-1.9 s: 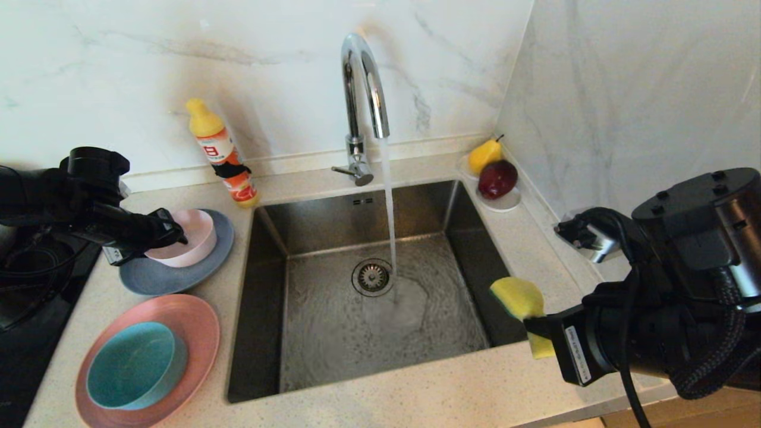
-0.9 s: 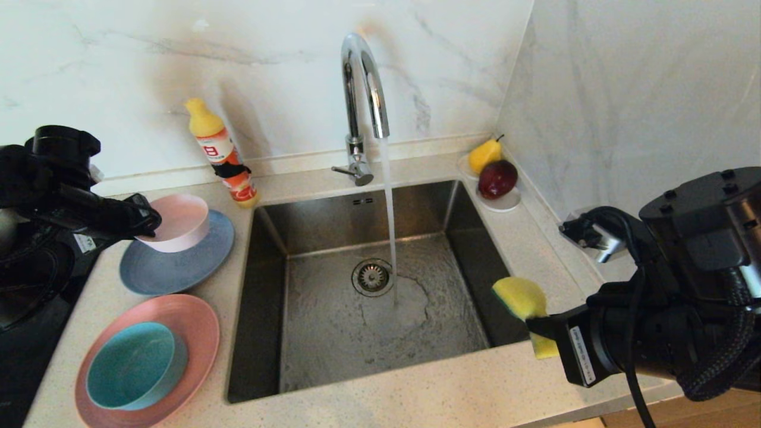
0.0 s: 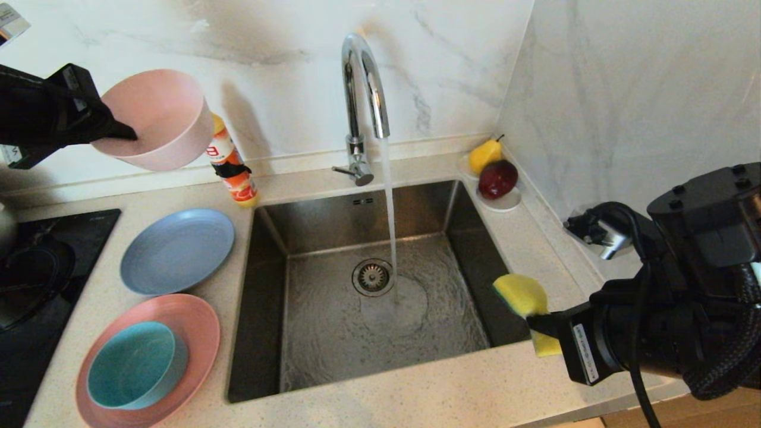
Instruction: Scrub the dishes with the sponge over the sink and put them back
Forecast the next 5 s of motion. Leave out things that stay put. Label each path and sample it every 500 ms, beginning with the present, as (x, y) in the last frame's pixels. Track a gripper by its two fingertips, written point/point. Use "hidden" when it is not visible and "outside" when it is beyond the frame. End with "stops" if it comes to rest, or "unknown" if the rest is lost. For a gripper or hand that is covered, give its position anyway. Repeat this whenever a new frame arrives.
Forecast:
pink bowl: (153, 120) (269, 162) (352, 203) (380, 213) (391, 219) (392, 221) (392, 220) (381, 219) (353, 221) (322, 195) (292, 142)
yellow and green sponge: (530, 314) (533, 312) (535, 309) (539, 306) (542, 303) (544, 302) (545, 302) (545, 304) (546, 308) (542, 313) (536, 320)
robot's left gripper: (127, 139)/(128, 138) (258, 168)/(259, 167) (322, 211)/(323, 211) (352, 217)/(353, 217) (365, 223)/(366, 223) (365, 225)/(366, 225) (364, 222)/(365, 222) (358, 224)/(360, 224) (318, 216)/(319, 216) (288, 190)/(289, 190) (257, 132)/(258, 132)
robot's right gripper: (536, 319)/(537, 319) (537, 319)/(539, 318) (540, 314)/(541, 313) (543, 312)/(545, 311) (548, 309)/(549, 308) (548, 308)/(549, 307) (548, 308)/(550, 307) (549, 309)/(550, 308) (549, 314)/(550, 313) (546, 320)/(547, 319) (542, 325)/(543, 325)

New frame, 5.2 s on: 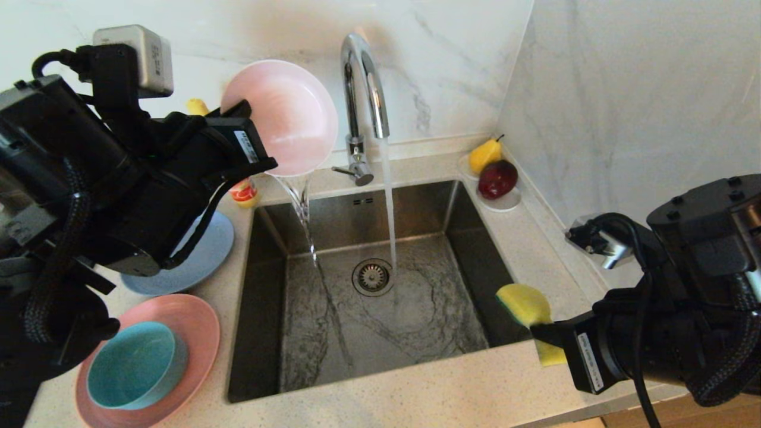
pink bowl: (279, 119) (249, 90) (249, 120) (274, 202) (301, 263) (335, 267) (360, 268) (364, 273) (369, 285) (373, 293) (375, 302)
yellow and green sponge: (534, 323) (528, 326) (522, 323) (511, 314) (499, 311) (468, 321) (421, 322) (401, 311) (393, 292) (393, 280) (391, 274)
robot's left gripper: (241, 108)/(243, 108) (208, 78)/(211, 78) (209, 92)/(211, 92) (250, 188)/(251, 188) (273, 249)/(275, 249) (310, 238)/(312, 239) (331, 242)/(333, 242) (333, 239)/(335, 239) (338, 253)/(340, 254) (342, 258)/(343, 259) (345, 270)/(346, 271)
robot's right gripper: (540, 329)/(541, 328) (535, 331)/(536, 330) (532, 328)/(533, 327) (511, 313)/(512, 313) (506, 321)/(507, 321) (467, 325)/(467, 325) (417, 328)/(418, 328) (402, 312)/(403, 313) (392, 293)/(393, 293) (395, 278)/(395, 278) (387, 259)/(388, 260)

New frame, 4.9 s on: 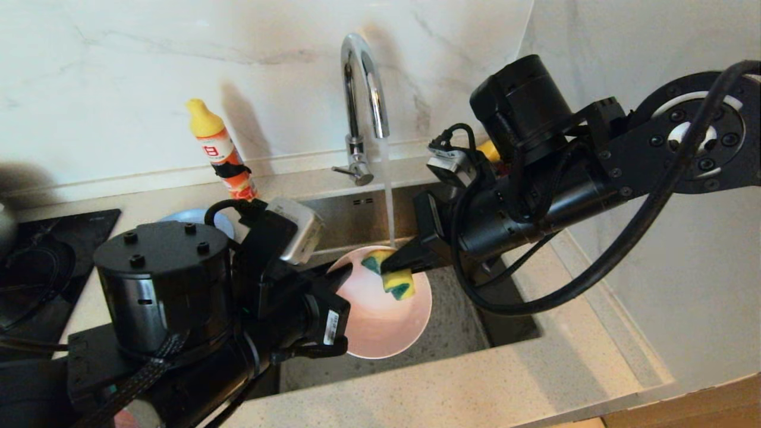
pink bowl: (376, 301) (374, 307) (372, 298) (370, 284) (368, 279) (367, 276) (366, 275) (367, 276) (366, 277) (363, 285) (362, 286)
yellow and green sponge: (389, 273) (396, 276) (404, 279) (403, 290) (389, 315) (372, 319) (378, 310) (398, 291) (401, 265) (391, 260) (379, 272)
robot's left gripper: (345, 266)/(347, 267) (343, 273)/(345, 274) (341, 262)/(342, 263) (339, 248)/(340, 249) (337, 243)/(338, 244) (336, 242)/(338, 243) (336, 241)/(338, 242) (335, 242)/(337, 243) (332, 243)/(334, 244) (330, 252)/(332, 253) (328, 249)/(329, 250)
robot's right gripper: (389, 264)/(390, 265) (395, 259)/(396, 260) (414, 274)/(415, 275) (408, 289)/(409, 290) (389, 317)/(390, 318) (368, 320)/(369, 320) (382, 312)/(383, 313) (403, 290)/(404, 290) (412, 262)/(413, 263) (399, 248)/(400, 249) (373, 278)/(374, 278)

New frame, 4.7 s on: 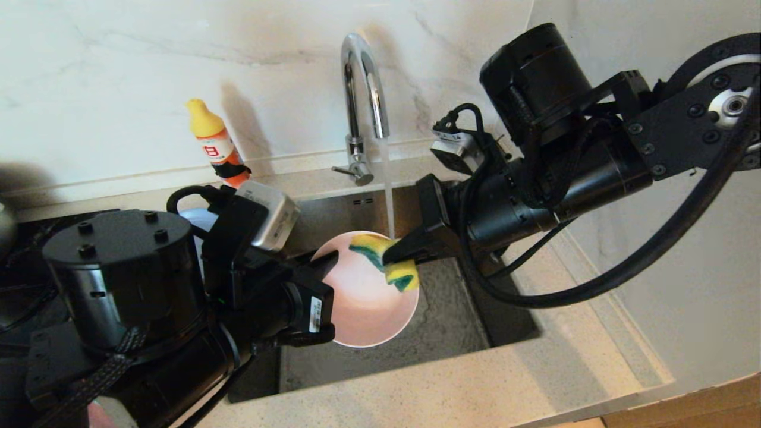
pink bowl: (363, 289) (362, 285) (361, 282) (360, 278) (358, 269) (358, 270) (358, 272) (360, 270) (363, 266) (366, 262) (370, 249)
yellow and green sponge: (386, 260) (375, 279) (363, 297) (353, 313) (366, 304) (387, 280) (396, 258) (417, 251) (447, 253) (477, 255) (491, 261)
robot's left gripper: (330, 254)/(332, 254) (327, 246)/(329, 246) (326, 245)/(328, 246) (327, 244)/(328, 245) (324, 237)/(326, 238) (323, 239)/(325, 239) (323, 240)/(324, 241) (321, 242)/(323, 243) (318, 242)/(319, 243) (330, 258)/(332, 258) (341, 248)/(342, 247)
robot's right gripper: (390, 257)/(391, 258) (366, 287)/(367, 288) (350, 306)/(352, 307) (345, 313)/(346, 314) (367, 304)/(368, 304) (391, 277)/(392, 277) (403, 256)/(404, 257) (421, 231)/(422, 232) (454, 221)/(455, 221) (479, 253)/(480, 253) (491, 264)/(492, 264)

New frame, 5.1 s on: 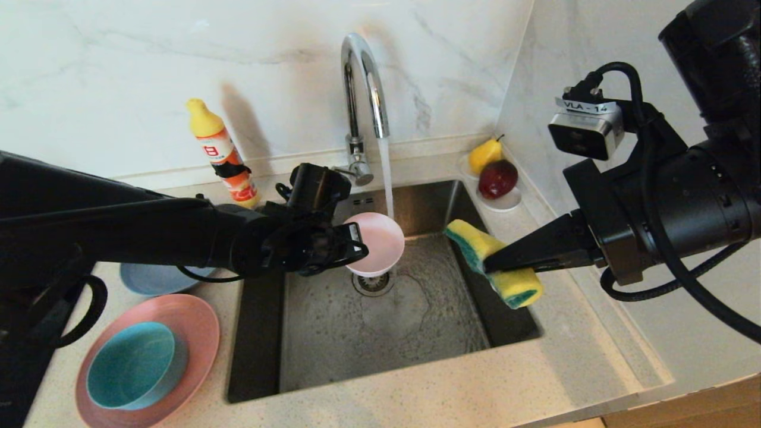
pink bowl: (371, 245) (377, 243) (379, 248) (373, 255) (346, 239) (311, 199) (288, 161) (271, 142) (263, 142) (241, 150) (164, 170)
yellow and green sponge: (493, 263) (493, 263) (493, 264) (491, 266) (489, 270) (486, 280) (486, 287) (487, 289) stops
robot's left gripper: (341, 245)/(342, 245) (350, 241)/(351, 241) (349, 248)/(351, 247) (348, 255)/(349, 255) (311, 237)/(313, 237) (277, 189)/(278, 189) (248, 145)/(250, 145) (228, 128)/(230, 128) (217, 118)/(218, 118) (222, 154)/(224, 154) (119, 177)/(121, 177)
robot's right gripper: (492, 264)/(493, 265) (492, 264)/(493, 265) (491, 264)/(491, 265) (490, 266)/(491, 266) (488, 271)/(489, 272) (484, 283)/(485, 284) (484, 286)/(485, 287) (485, 289)/(486, 290) (487, 287)/(488, 287) stops

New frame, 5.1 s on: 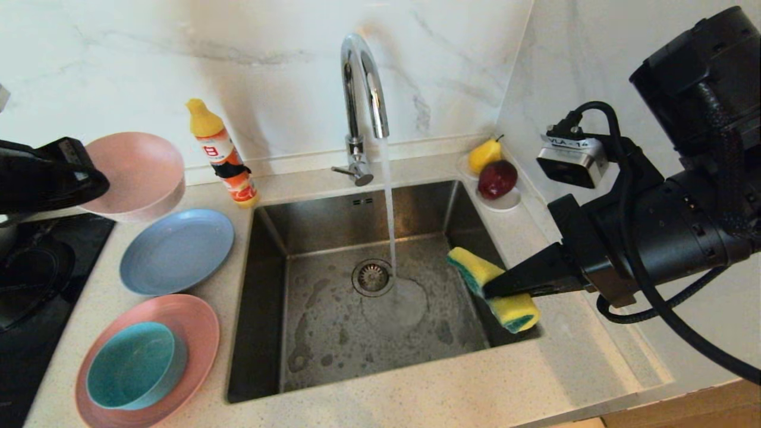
pink bowl: (131, 177) (33, 203) (5, 244) (0, 275) (5, 289) stops
yellow and green sponge: (493, 290) (490, 293) (493, 300) (496, 301) (496, 306) (497, 307) (501, 306) (503, 305) (502, 304) (500, 305) (499, 311)
robot's left gripper: (86, 187)/(88, 187) outside outside outside outside outside outside outside (54, 316)/(62, 313) (49, 366)/(106, 352) (57, 386)/(130, 366)
robot's right gripper: (491, 289)/(493, 290) (489, 292)/(490, 293) (492, 300)/(493, 300) (494, 302)/(495, 302) (494, 306)/(495, 306) (495, 307)/(496, 308) (499, 307)/(500, 307) (501, 305)/(502, 305) (501, 305)/(502, 306) (499, 306)/(500, 307) (498, 313)/(499, 314)

